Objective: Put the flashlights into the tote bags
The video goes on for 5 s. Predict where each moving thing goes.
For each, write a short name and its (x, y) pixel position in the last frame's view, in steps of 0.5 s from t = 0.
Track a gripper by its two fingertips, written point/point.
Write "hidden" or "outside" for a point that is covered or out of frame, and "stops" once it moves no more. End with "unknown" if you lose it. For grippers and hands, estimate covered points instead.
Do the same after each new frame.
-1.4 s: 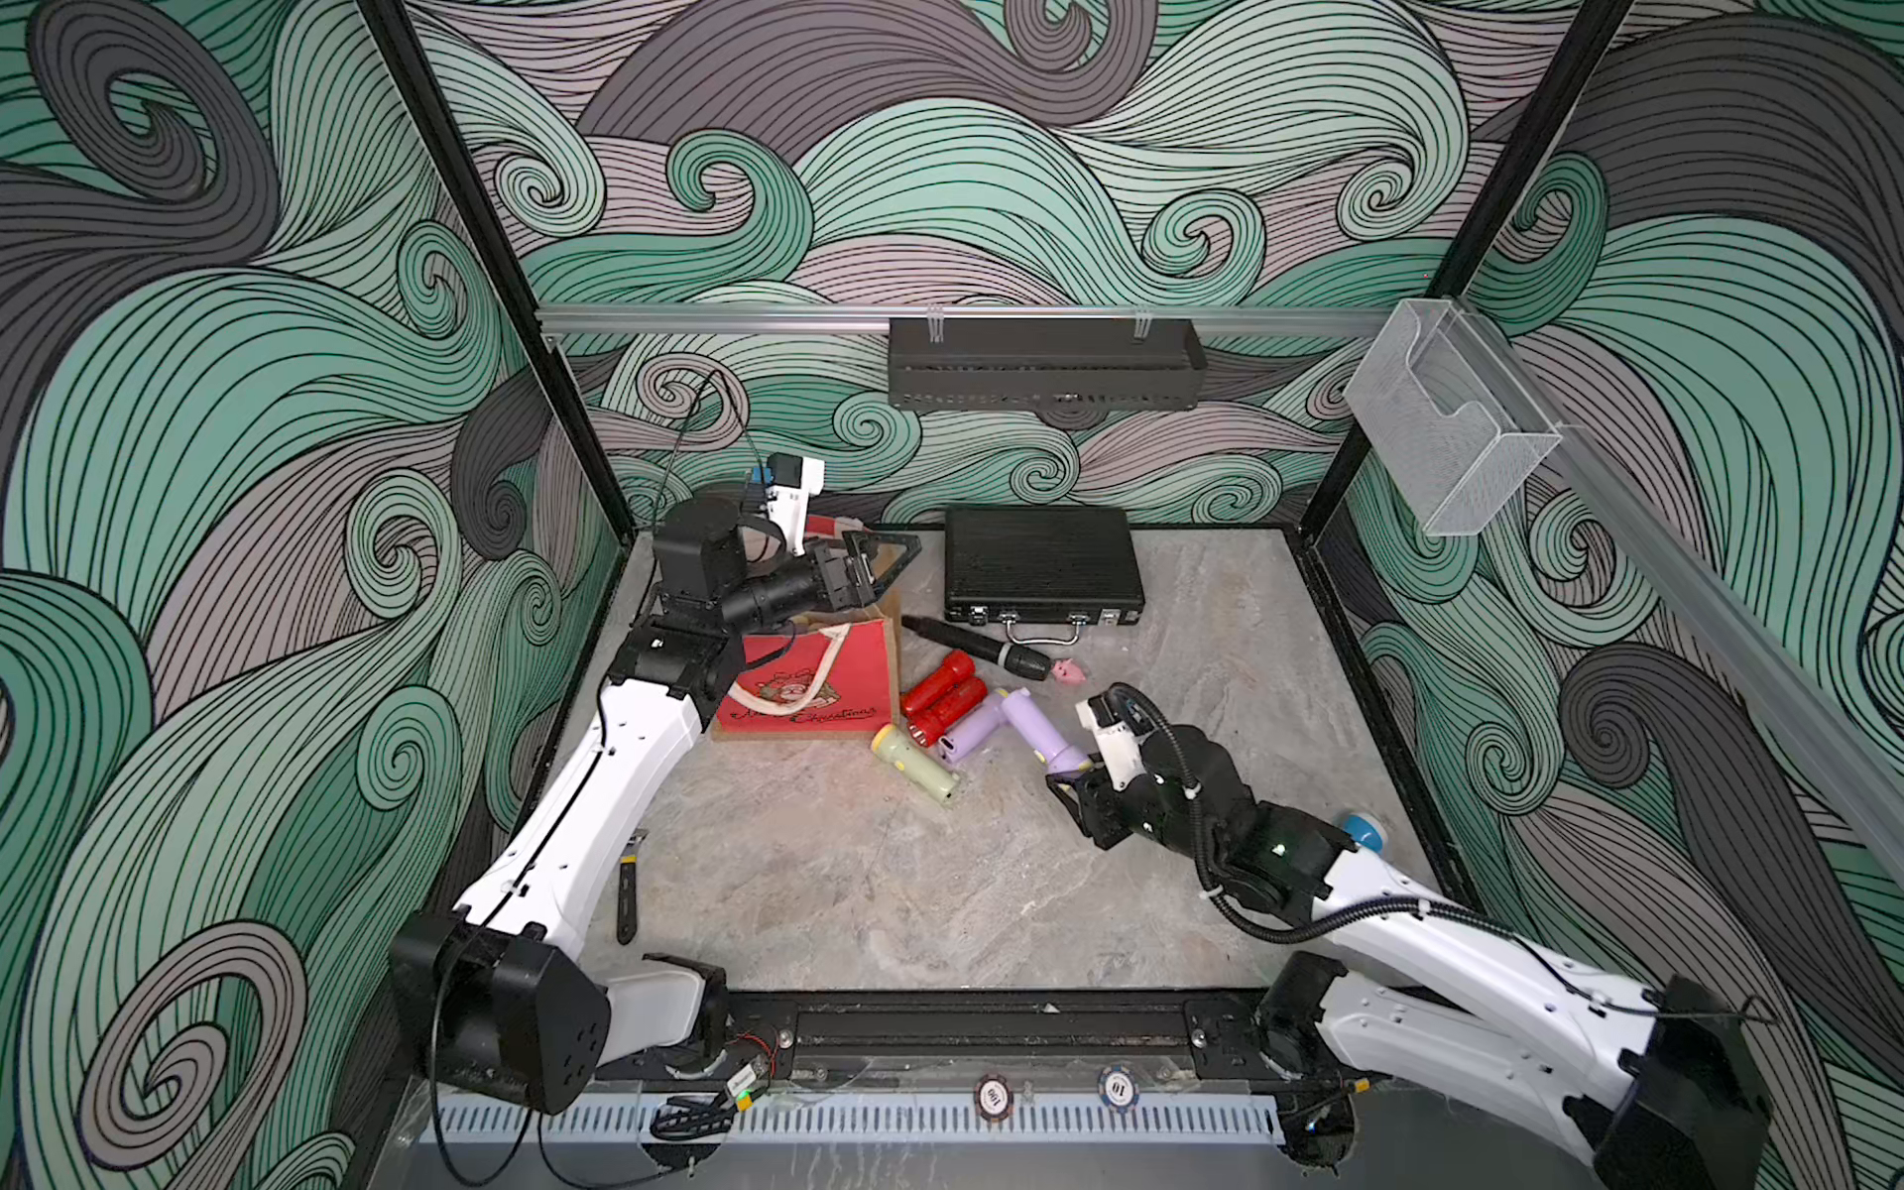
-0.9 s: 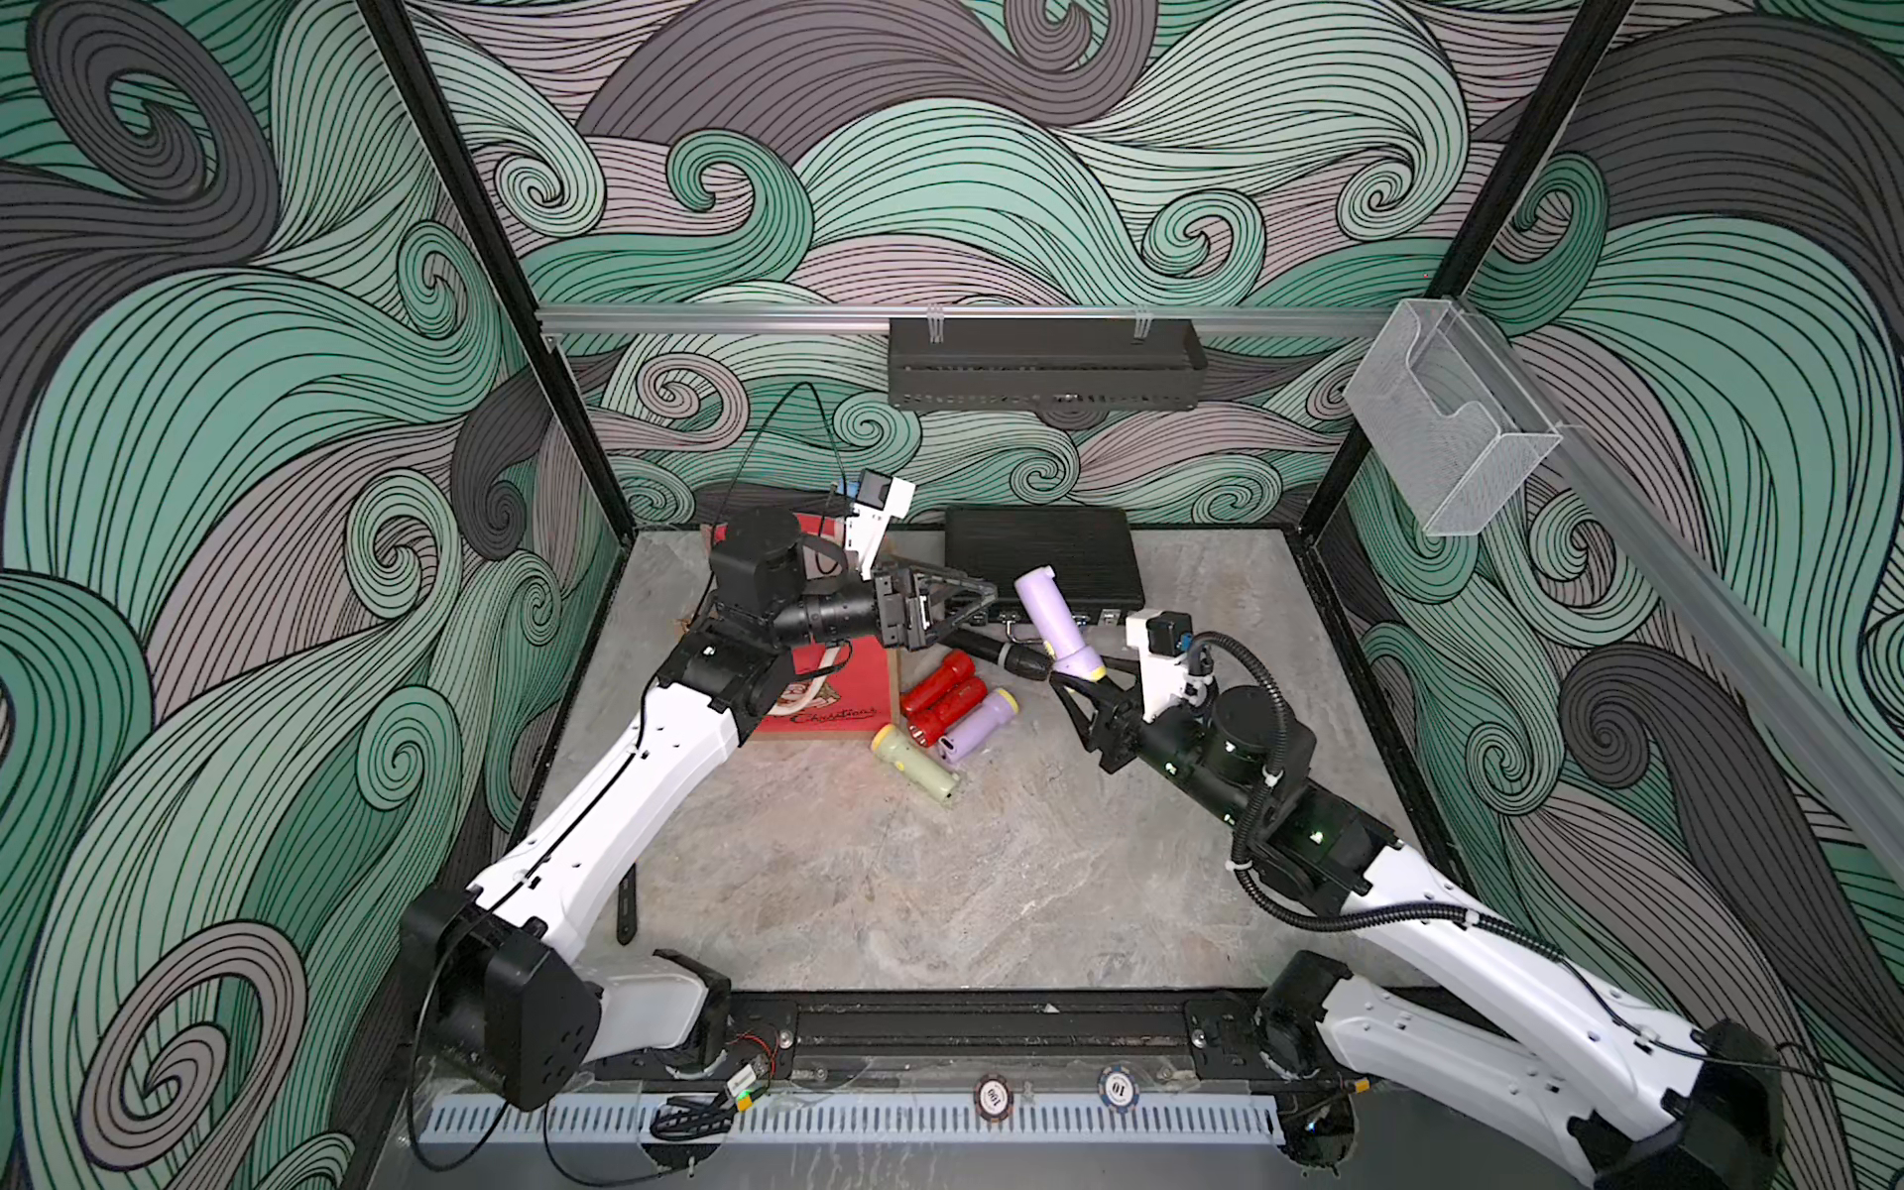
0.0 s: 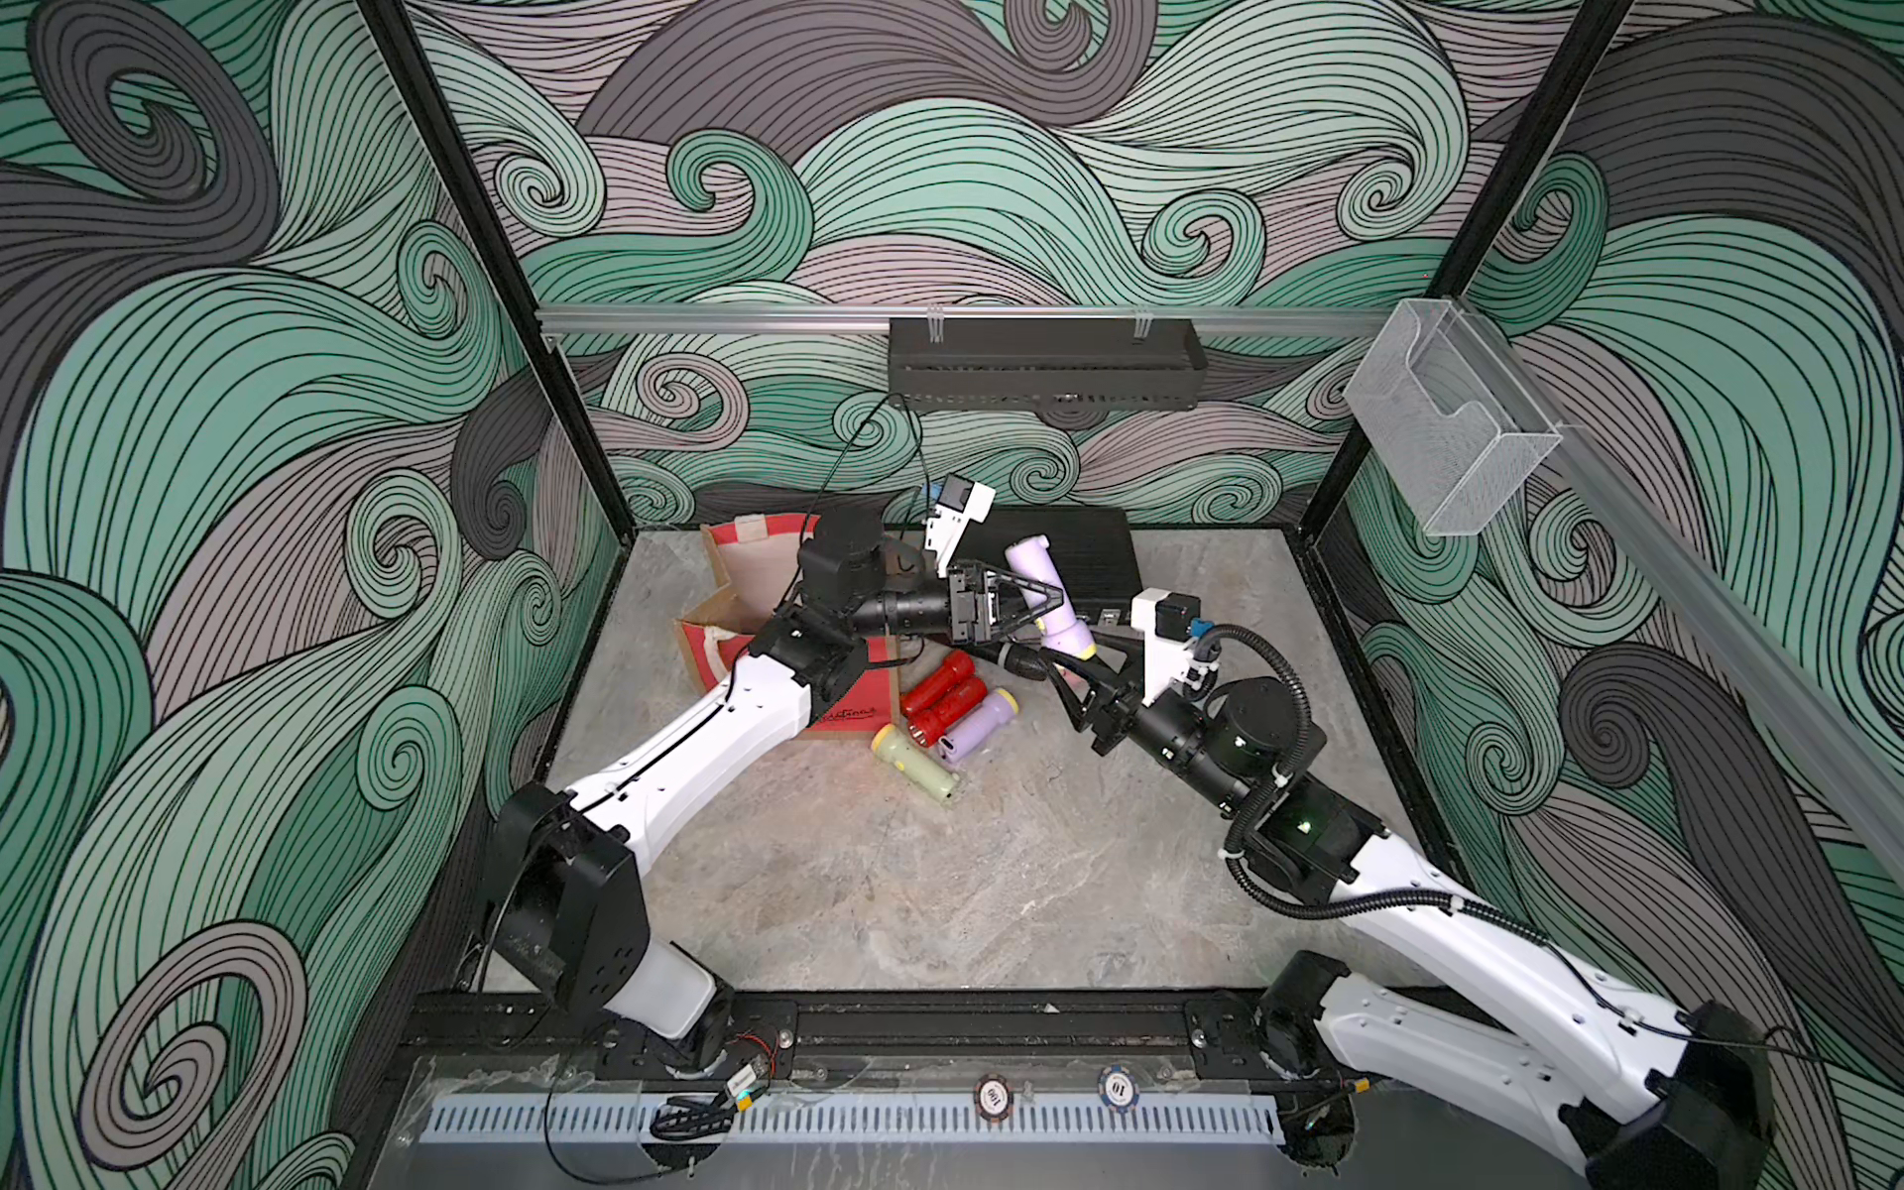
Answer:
purple flashlight: (1050, 598) (1047, 602) (1043, 605) (974, 574) (887, 548) (836, 563) (791, 577) hidden hidden hidden hidden
robot's left gripper: (1044, 590)/(1061, 598) (1057, 590)/(1065, 595) (1054, 595)/(1064, 600) (993, 566)/(1011, 570) (847, 514)/(876, 514) (782, 538)/(812, 539) (782, 571)/(811, 572) (792, 618)/(819, 618) (791, 628)/(817, 626) (790, 630)/(818, 628) (768, 596)/(822, 590)
robot's right gripper: (1042, 651)/(1069, 634) (1041, 651)/(1067, 634) (1035, 657)/(1072, 636) (1027, 671)/(1088, 641) (1022, 675)/(1085, 646) (1019, 681)/(1081, 651) (1017, 682)/(1079, 652) stops

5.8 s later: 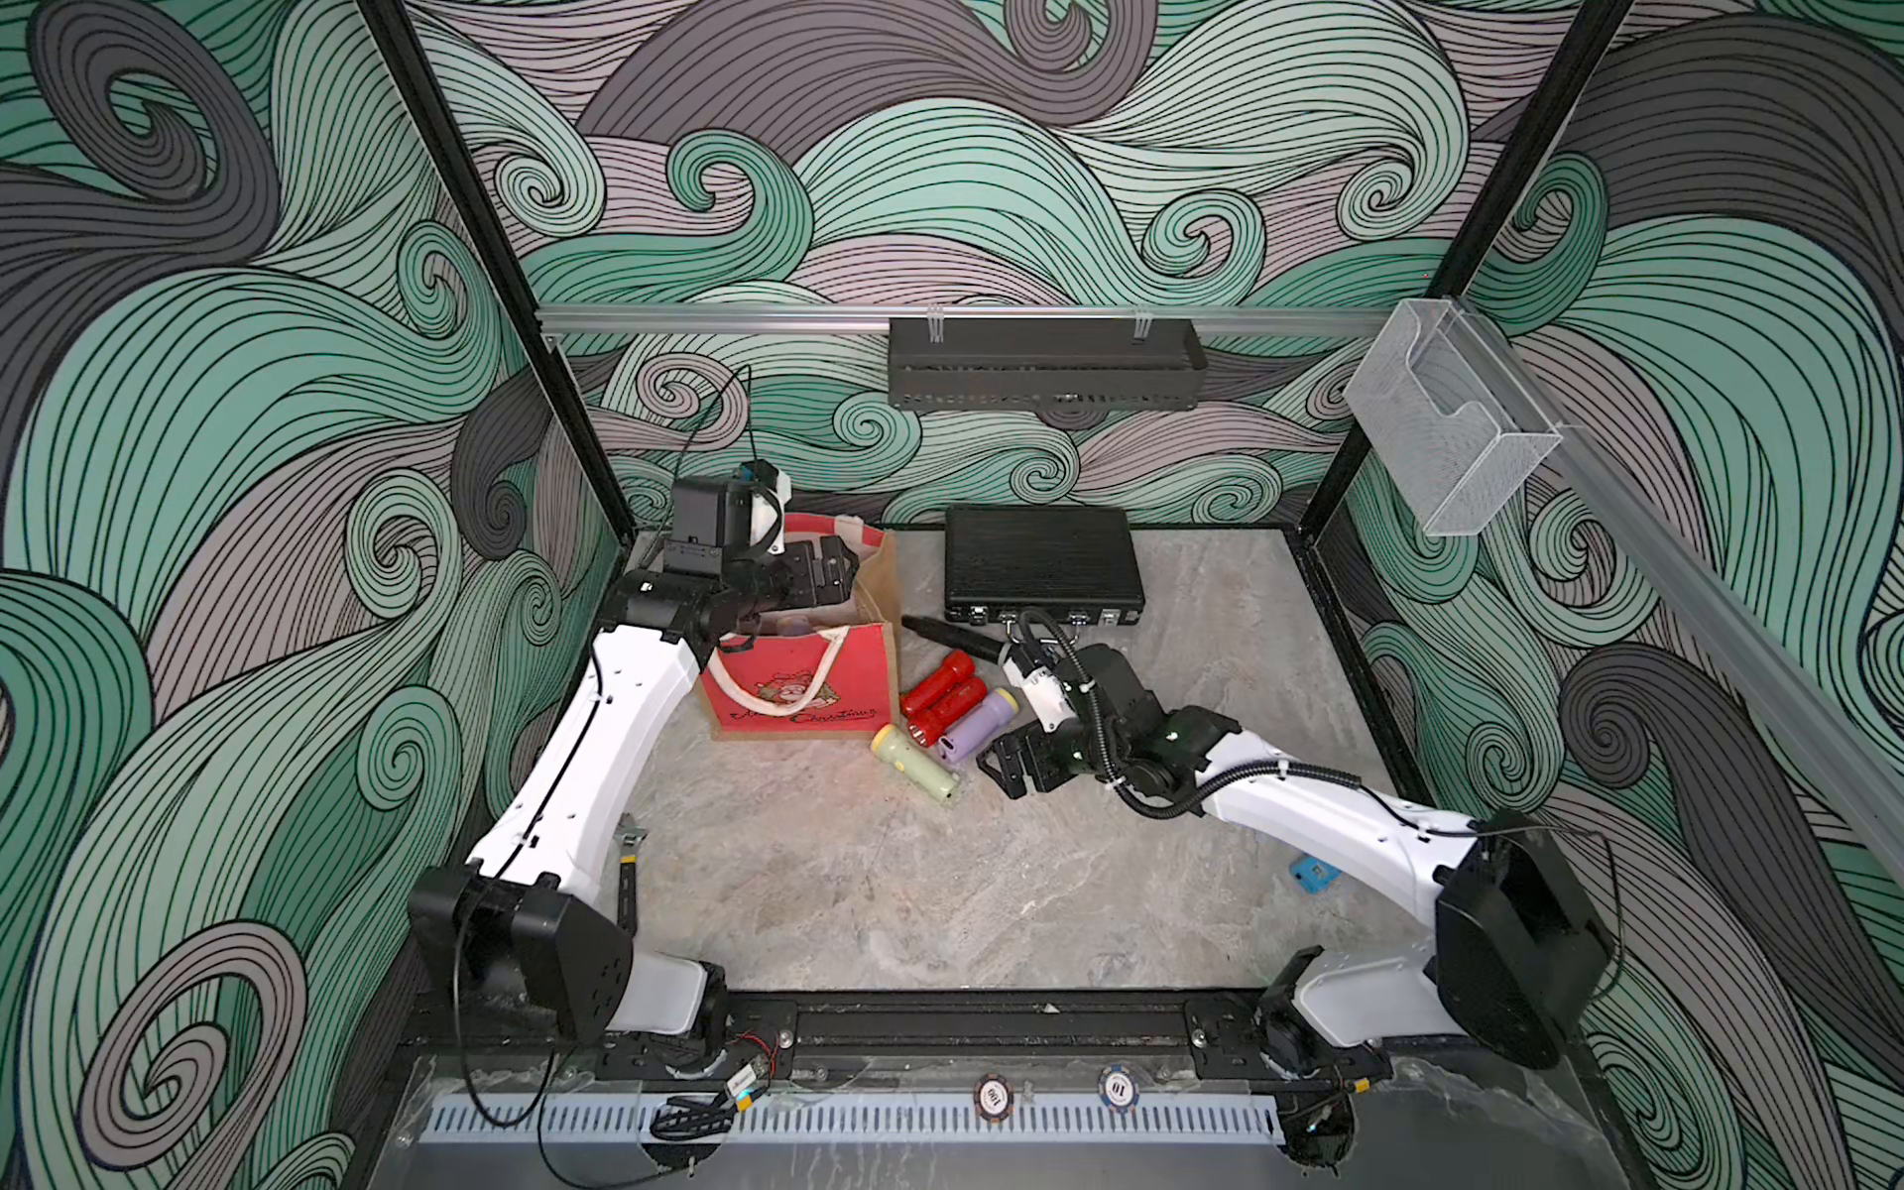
pale green flashlight: (913, 762) (913, 762) (913, 762) (913, 762) (913, 762) (937, 768) (964, 702) (997, 622) (1009, 597) (1004, 590) (961, 566)
robot's left gripper: (786, 571)/(857, 563) (819, 561)/(881, 556) (830, 558)/(887, 552) (833, 554)/(888, 548) (833, 554)/(888, 548) (833, 553)/(888, 547) (861, 553)/(906, 551) (952, 577)/(988, 595) (1014, 610)/(1036, 626) (1025, 610)/(1037, 618) (971, 570)/(993, 577)
robot's right gripper: (980, 762)/(1037, 733) (935, 796)/(988, 759) (919, 806)/(965, 771) (922, 799)/(961, 771) (925, 790)/(951, 770) (947, 807)/(967, 790) (964, 746)/(984, 730) (991, 667)/(1011, 651) (993, 654)/(1012, 638) (995, 652)/(1014, 636) (990, 669)/(1040, 635)

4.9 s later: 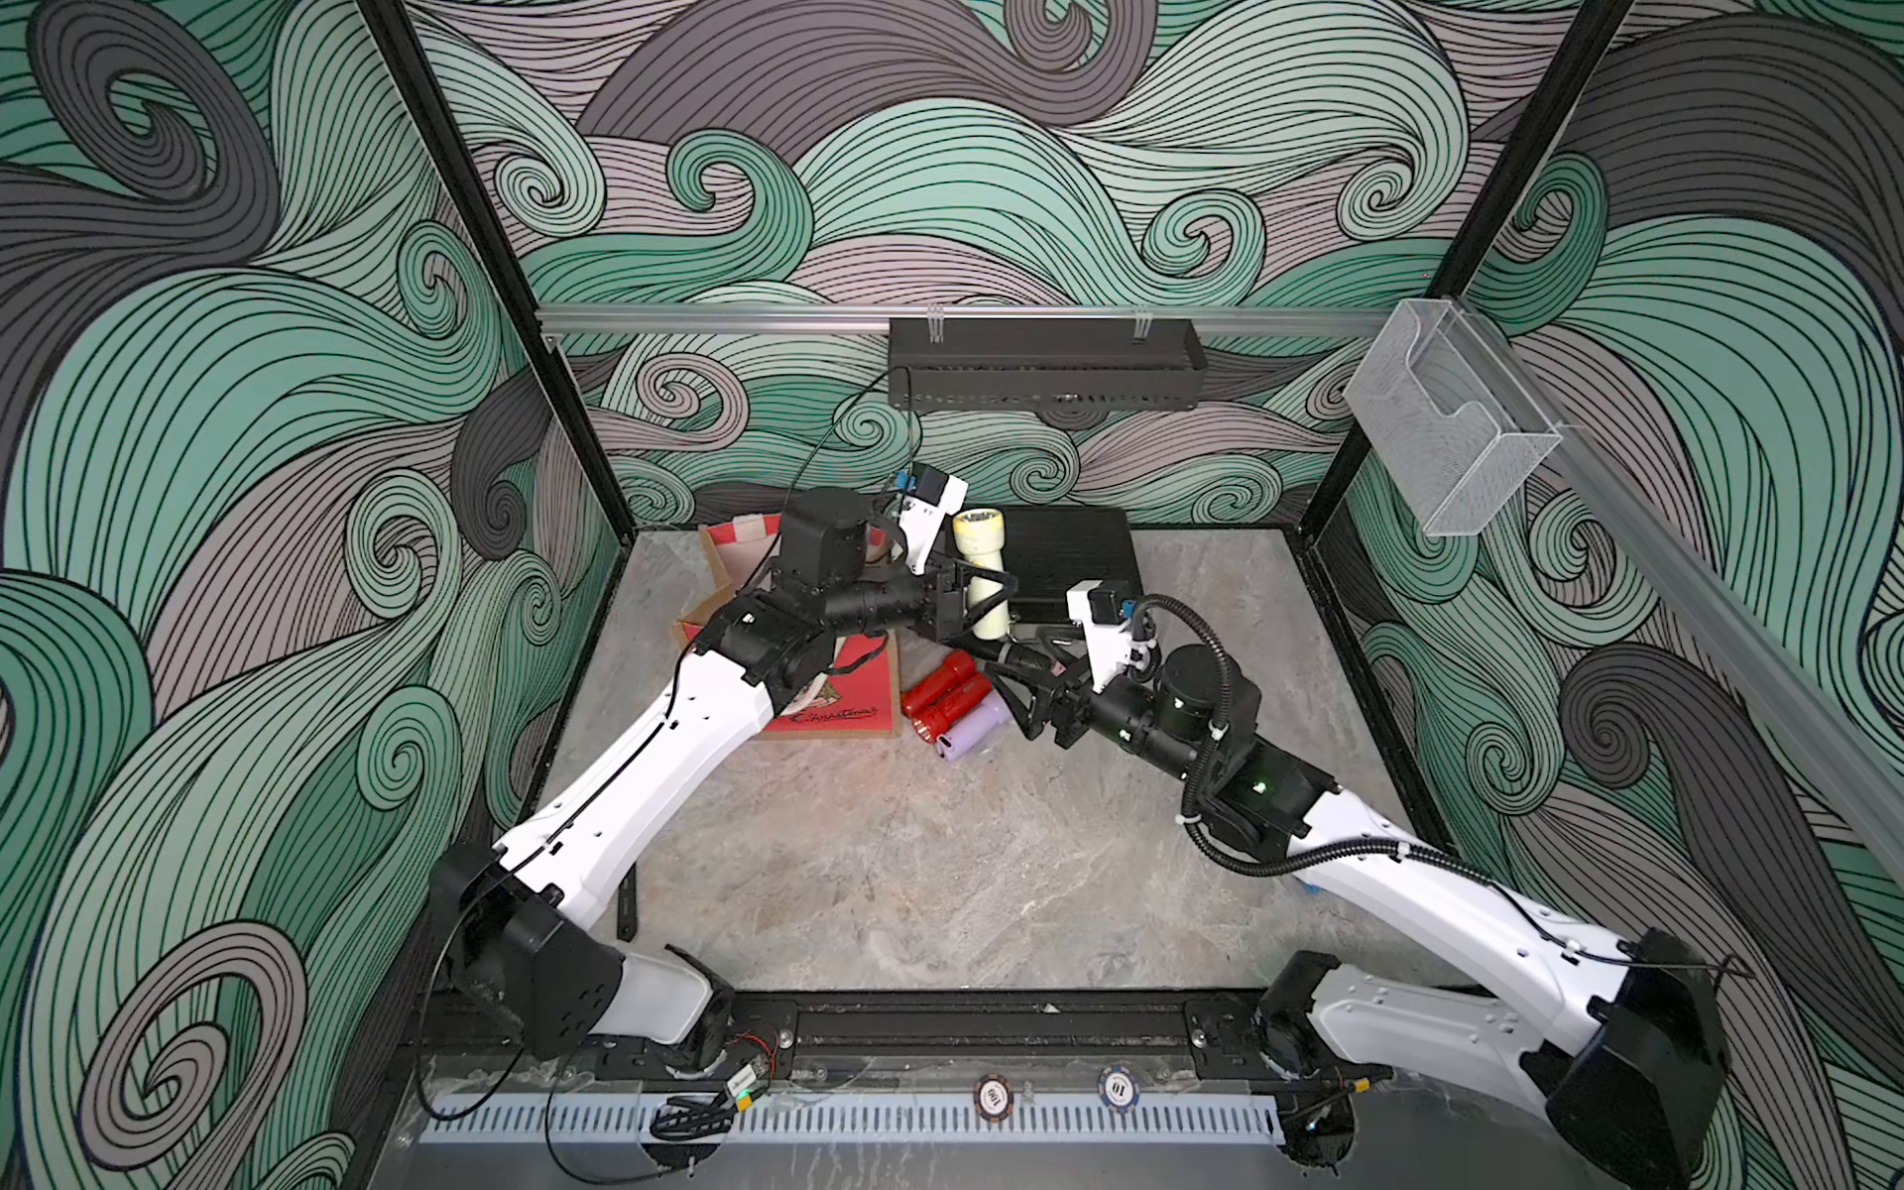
pale green flashlight: (985, 571) (864, 545) (786, 552) hidden hidden hidden hidden hidden hidden hidden hidden
robot's left gripper: (992, 575)/(1011, 583) (841, 529)/(868, 529) (783, 559)/(812, 558) (786, 607)/(813, 607) (790, 637)/(816, 636) (782, 636)/(820, 634) (765, 597)/(828, 591) (768, 549)/(843, 540) (895, 574)/(955, 579) (910, 563)/(965, 571) (908, 559)/(963, 567)
robot's right gripper: (987, 667)/(1035, 634) (992, 677)/(1051, 642) (995, 682)/(1055, 649) (992, 688)/(1053, 656) (993, 693)/(1054, 663) (998, 689)/(1062, 661) (1049, 684)/(1122, 667) (1155, 720)/(1230, 746) (1267, 747)/(1333, 811) (1299, 769)/(1358, 837) (1283, 797)/(1337, 863)

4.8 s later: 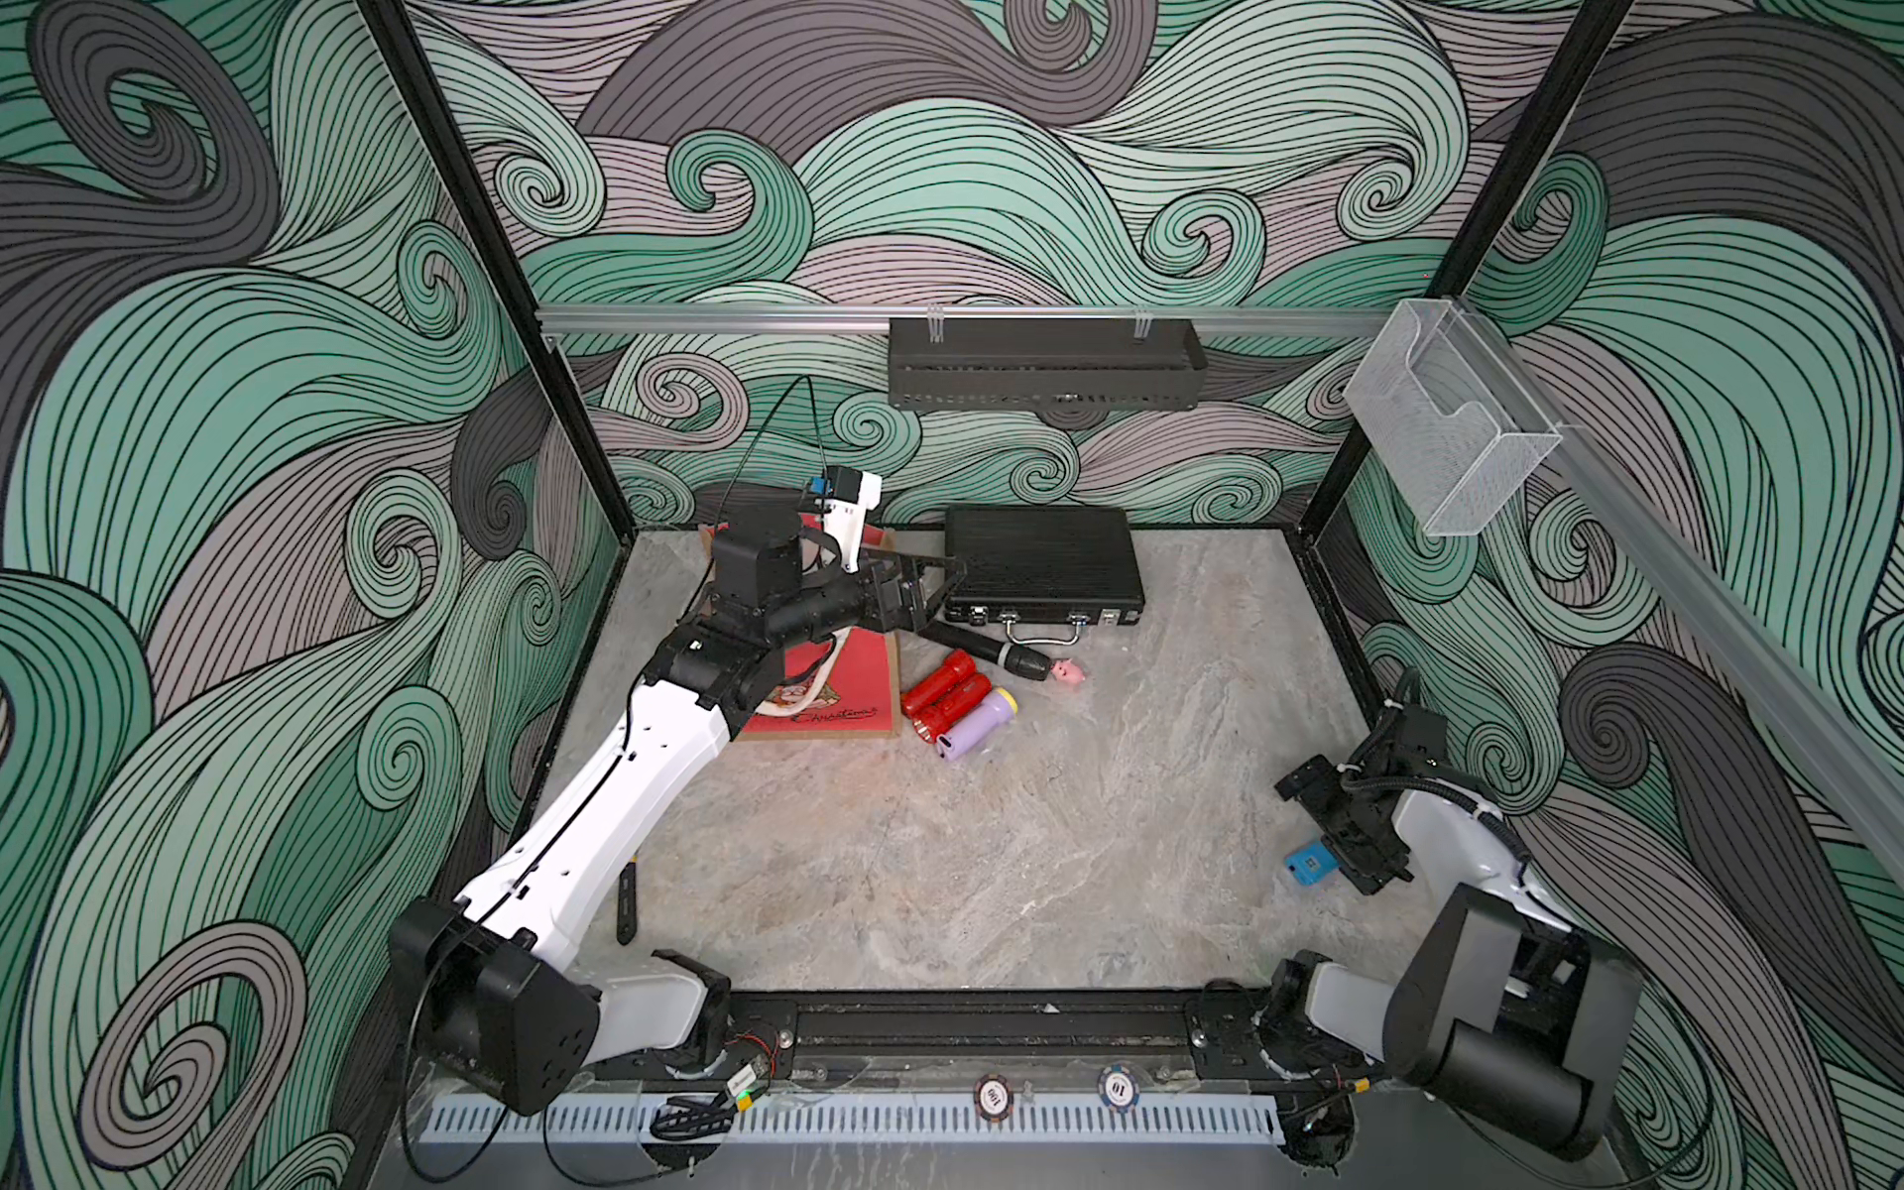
blue flashlight: (1330, 848) (1330, 848) (1319, 832) (1281, 784) (1171, 659) (1076, 581) (1038, 570) (1028, 575) (986, 567) (883, 547) (799, 555)
robot's left gripper: (908, 560)/(963, 568) (908, 556)/(963, 563) (900, 557)/(955, 561) (902, 561)/(955, 563) (958, 601)/(995, 607) (986, 605)/(1011, 615) (994, 588)/(1023, 602) (1018, 596)/(1035, 604) (1002, 600)/(1018, 605) (838, 547)/(861, 546) (793, 589)/(816, 587)
robot's right gripper: (1285, 798)/(1341, 865) (1285, 798)/(1337, 860) (1302, 815)/(1328, 844) (1286, 792)/(1307, 814) (1152, 628)/(1170, 636) (1036, 556)/(1049, 557) (1016, 561)/(1027, 564) (1011, 564)/(1020, 568) (1001, 574)/(1026, 583) (1023, 599)/(1073, 602) (1036, 642)/(1096, 645)

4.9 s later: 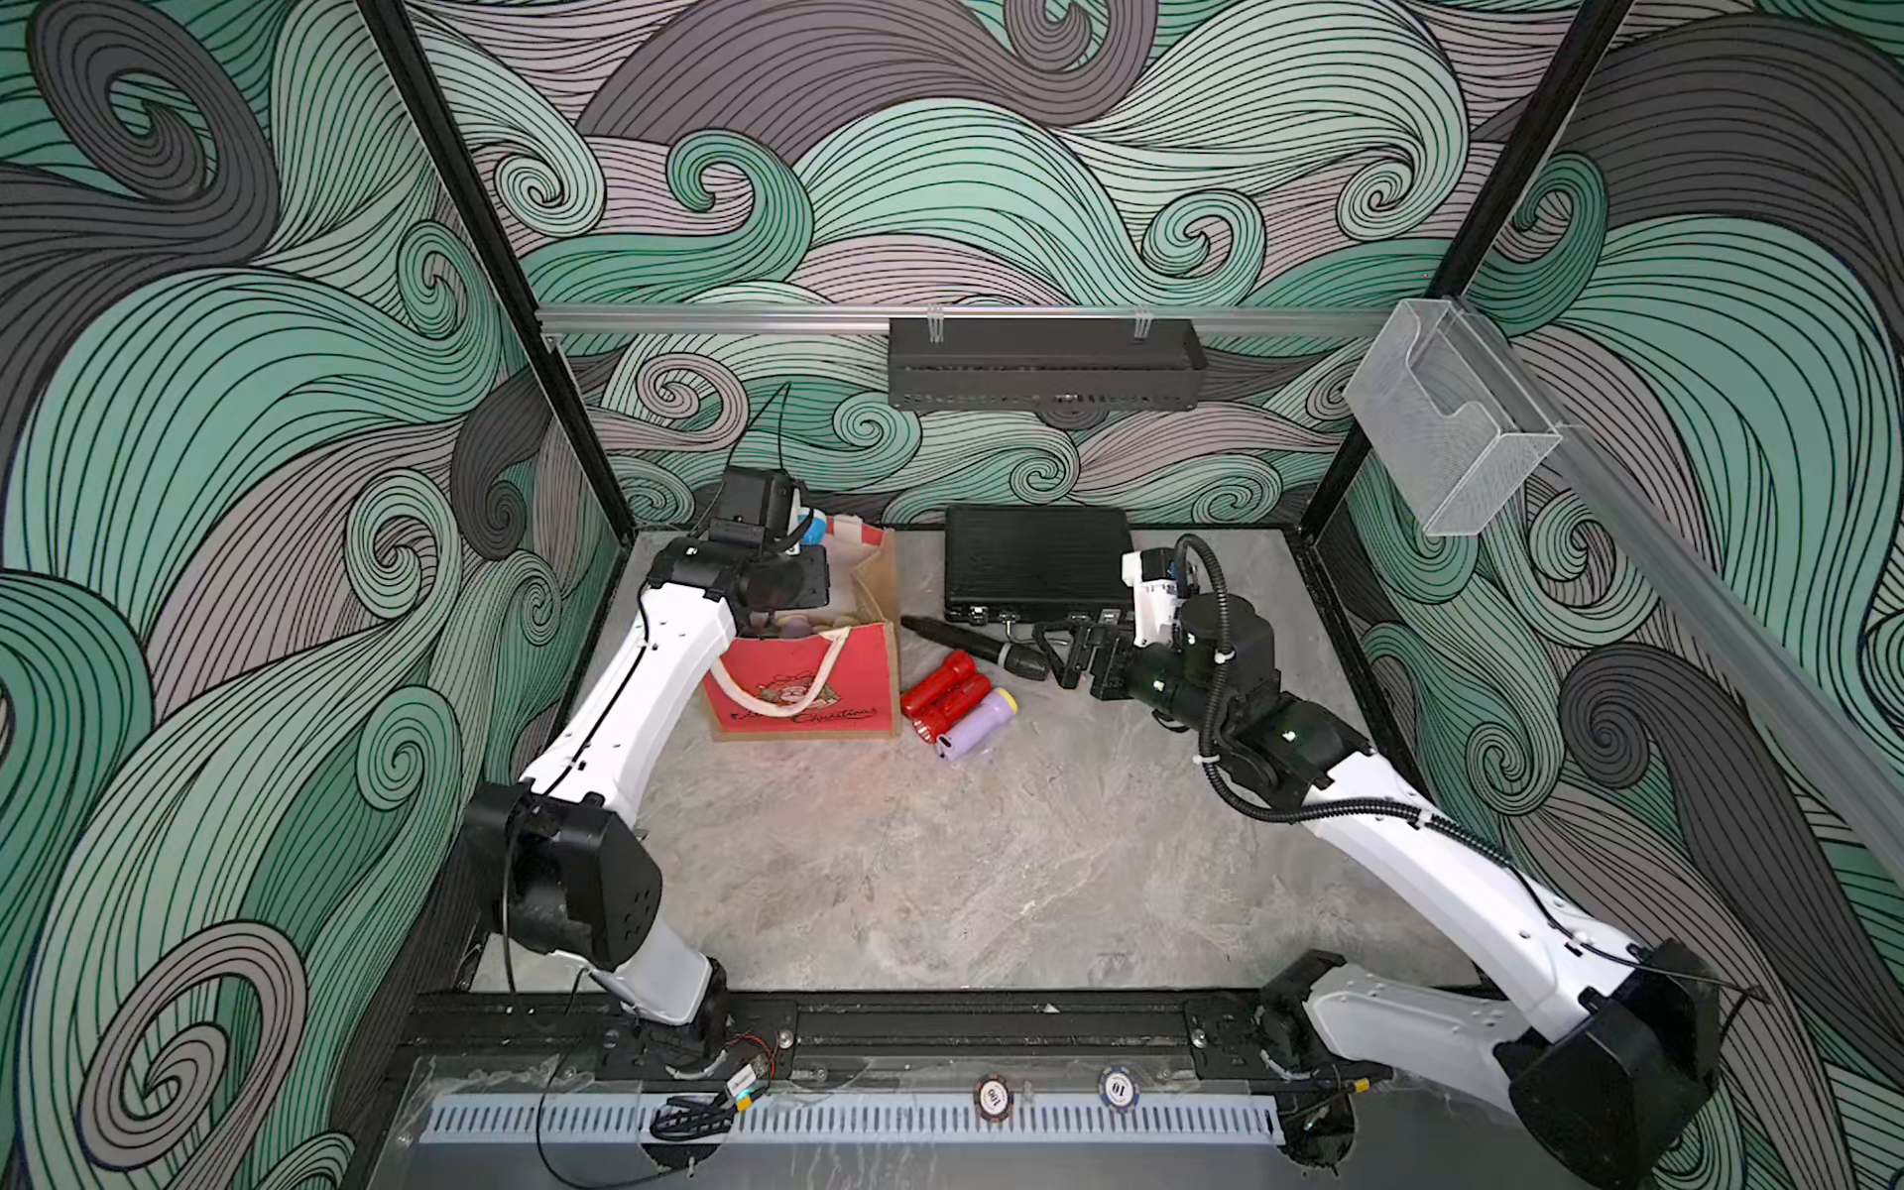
blue flashlight: (797, 547) (803, 586) hidden hidden (794, 634) stops
robot's left gripper: (793, 580)/(817, 579) (792, 610)/(815, 609) (794, 642)/(816, 641) (785, 643)/(821, 640) (752, 578)/(819, 574) (906, 582)/(962, 592) (962, 677)/(1011, 696) (967, 698)/(1009, 722) (966, 718)/(1000, 738) stops
robot's right gripper: (1036, 631)/(1095, 634) (1032, 652)/(1094, 654) (1014, 665)/(1077, 666) (1011, 669)/(1075, 675) (1017, 684)/(1082, 691) (1048, 698)/(1113, 700) (1101, 728)/(1166, 735) (1108, 736)/(1173, 744) (1114, 740)/(1181, 747) stops

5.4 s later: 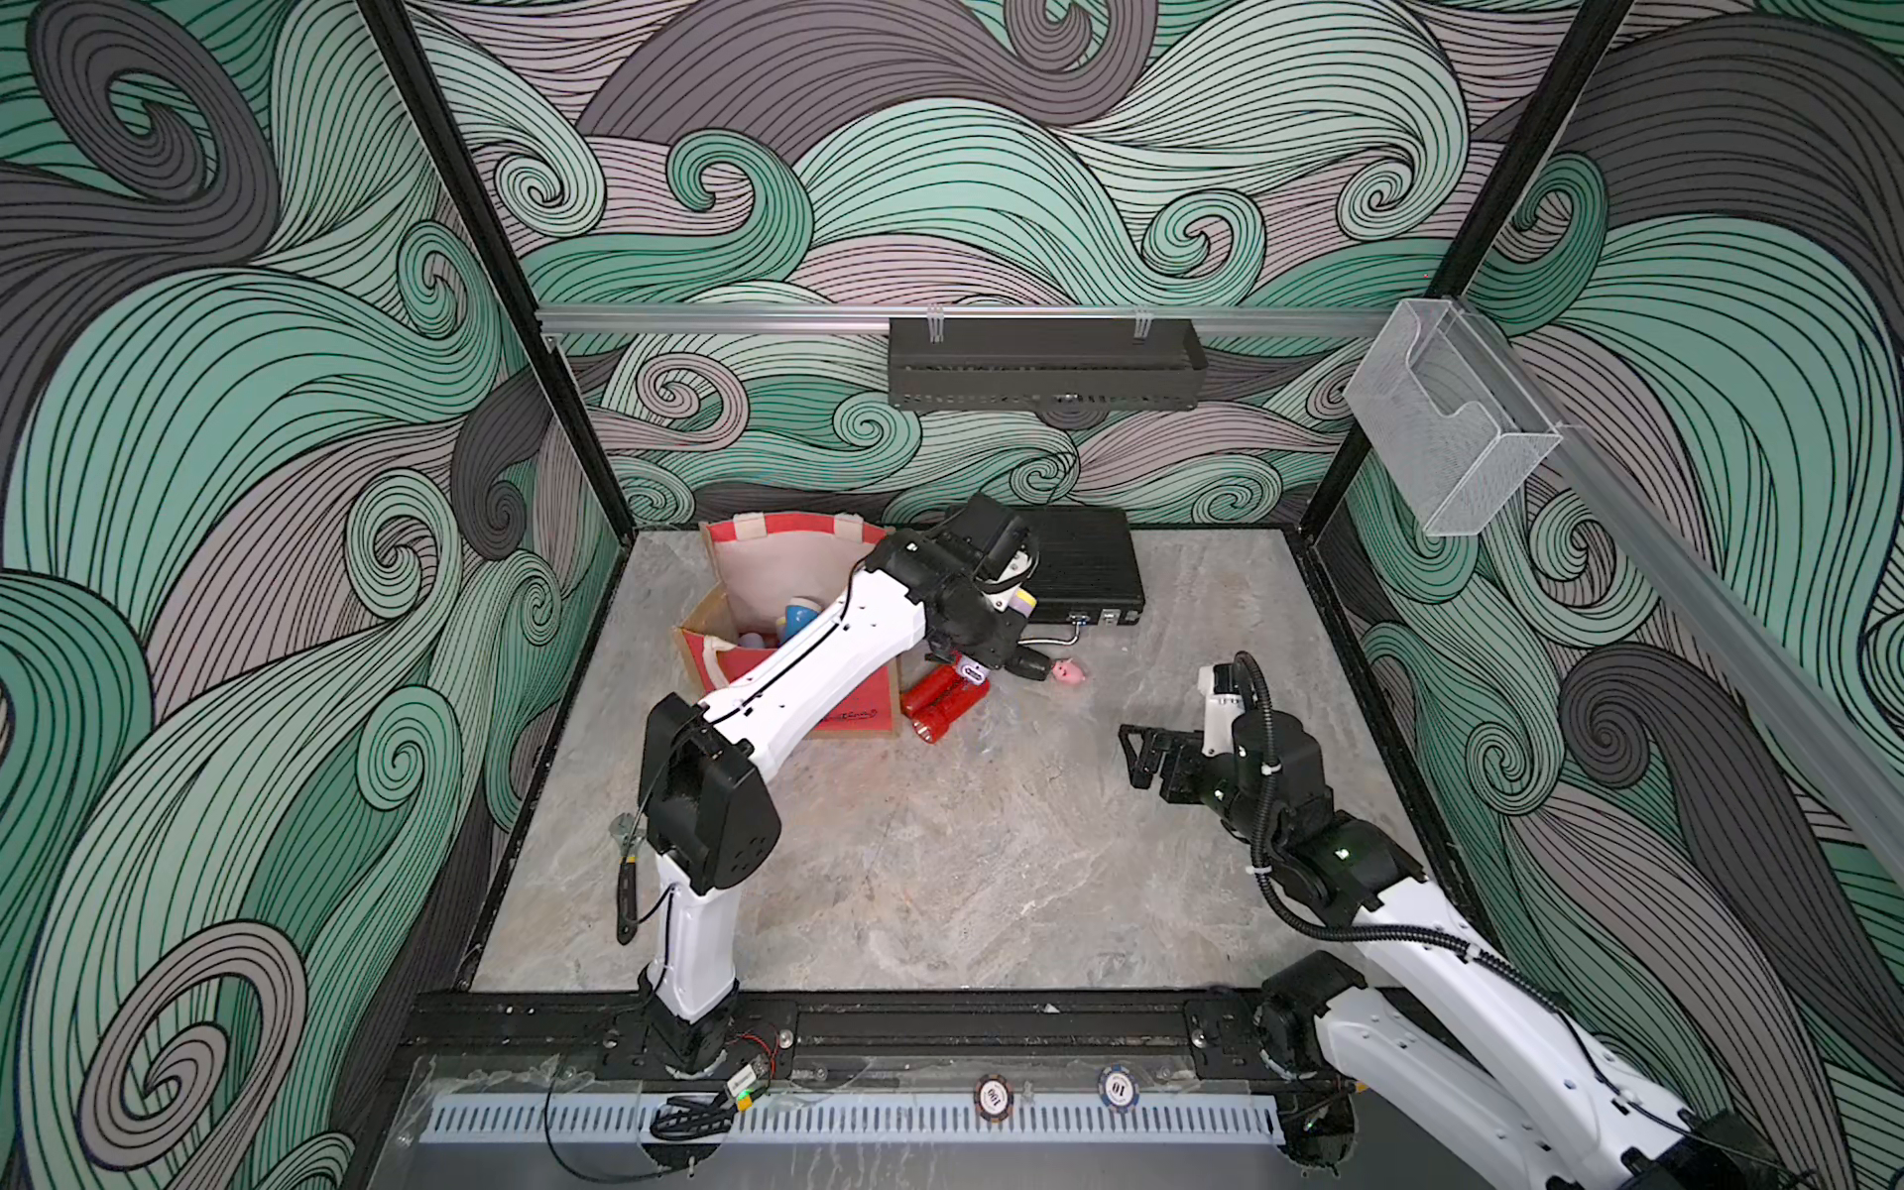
purple flashlight: (997, 634) (875, 547) (779, 562) (773, 613) hidden hidden (791, 646) hidden (791, 646) stops
robot's left gripper: (980, 634)/(1003, 647) (861, 553)/(888, 558) (769, 572)/(797, 574) (776, 623)/(803, 623) (780, 648)/(805, 648) (765, 638)/(810, 638) (755, 569)/(826, 575) (913, 603)/(974, 626) (962, 667)/(1014, 688) (937, 702)/(991, 726) (939, 690)/(985, 713)
robot's right gripper: (1123, 730)/(1191, 736) (1098, 718)/(1163, 714) (1075, 722)/(1138, 712) (1057, 719)/(1116, 700) (1060, 718)/(1120, 697) (1081, 716)/(1145, 692) (1079, 706)/(1147, 691) (1095, 710)/(1164, 710) (1129, 724)/(1196, 739) stops

